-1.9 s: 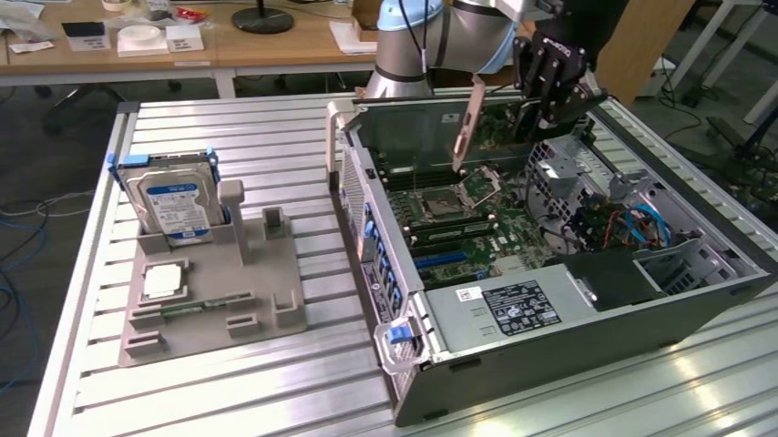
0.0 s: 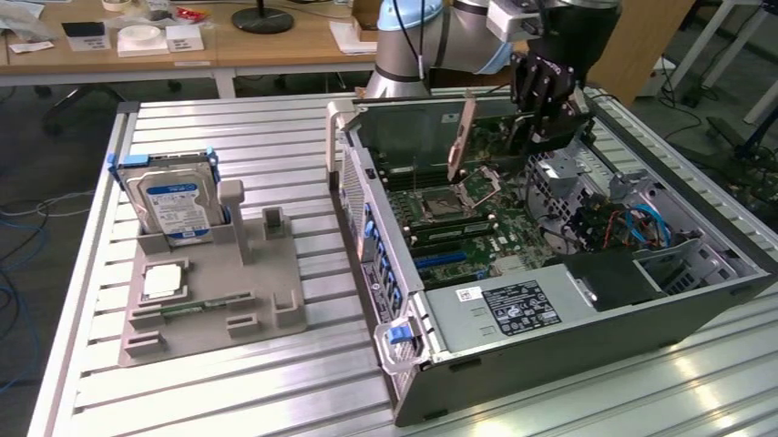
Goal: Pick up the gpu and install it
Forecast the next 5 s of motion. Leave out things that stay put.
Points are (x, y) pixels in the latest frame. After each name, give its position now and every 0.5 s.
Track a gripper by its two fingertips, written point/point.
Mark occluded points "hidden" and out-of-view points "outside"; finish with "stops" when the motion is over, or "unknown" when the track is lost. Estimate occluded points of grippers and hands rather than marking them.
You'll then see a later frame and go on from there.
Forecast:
graphics card with metal bracket: (508, 134) (505, 137) (501, 141) (498, 144) (495, 149) (491, 154) (486, 159) (479, 165) (473, 170) (468, 175) (464, 181)
gripper: (521, 143)/(528, 152) (517, 146)/(524, 156) (512, 151)/(519, 160) (510, 155)/(517, 164) (506, 160)/(513, 169) (504, 164)/(510, 174) (500, 170)/(506, 179) (491, 175)/(497, 184) (486, 179)/(492, 189) (481, 185)/(487, 194) (478, 189)/(484, 199)

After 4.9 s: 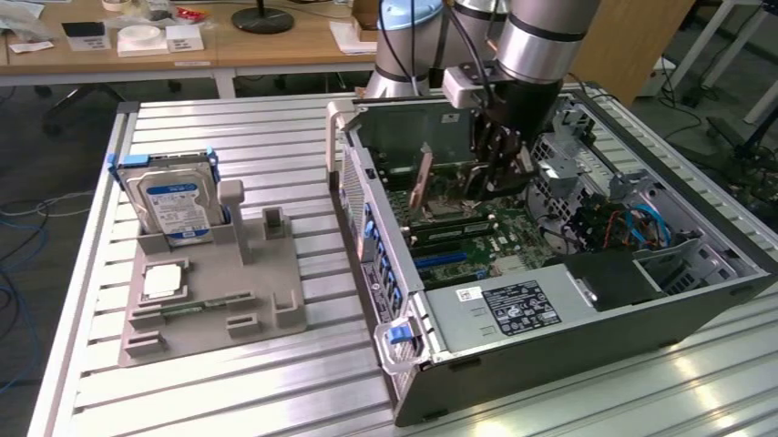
graphics card with metal bracket: (464, 180) (461, 186) (458, 192) (456, 197) (453, 203) (451, 209) (450, 213) (449, 218) (447, 223) stops
gripper: (479, 188)/(485, 198) (475, 193)/(480, 202) (473, 199)/(478, 209) (464, 204)/(469, 213) (465, 211)/(471, 221) (467, 214)/(472, 225) (466, 220)/(472, 230) (462, 224)/(468, 234) (462, 229)/(467, 239) (460, 231)/(465, 242) (457, 235)/(462, 245)

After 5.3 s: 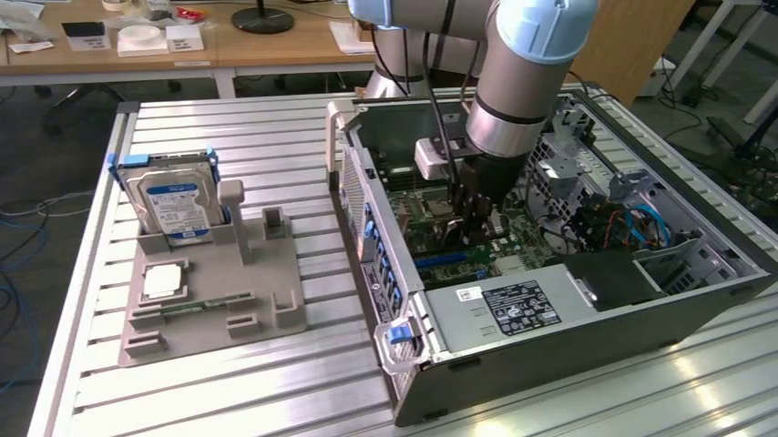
gripper: (456, 238)/(462, 248) (454, 240)/(459, 251) (452, 242)/(457, 253) (452, 245)/(456, 255) (450, 246)/(455, 257) stops

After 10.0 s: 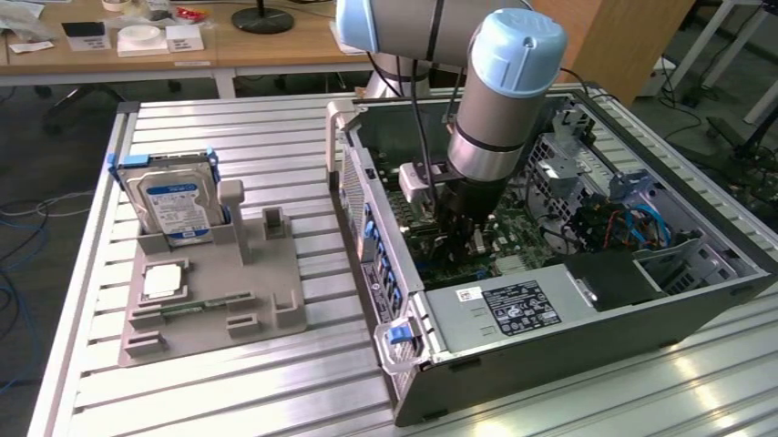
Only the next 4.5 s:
gripper: (443, 255)/(448, 265) (443, 255)/(448, 265) (443, 255)/(448, 265) (443, 255)/(448, 265) (443, 252)/(449, 266) (445, 247)/(451, 261) (448, 238)/(455, 252) (452, 227)/(459, 242) (454, 220)/(462, 234) (456, 223)/(460, 231)

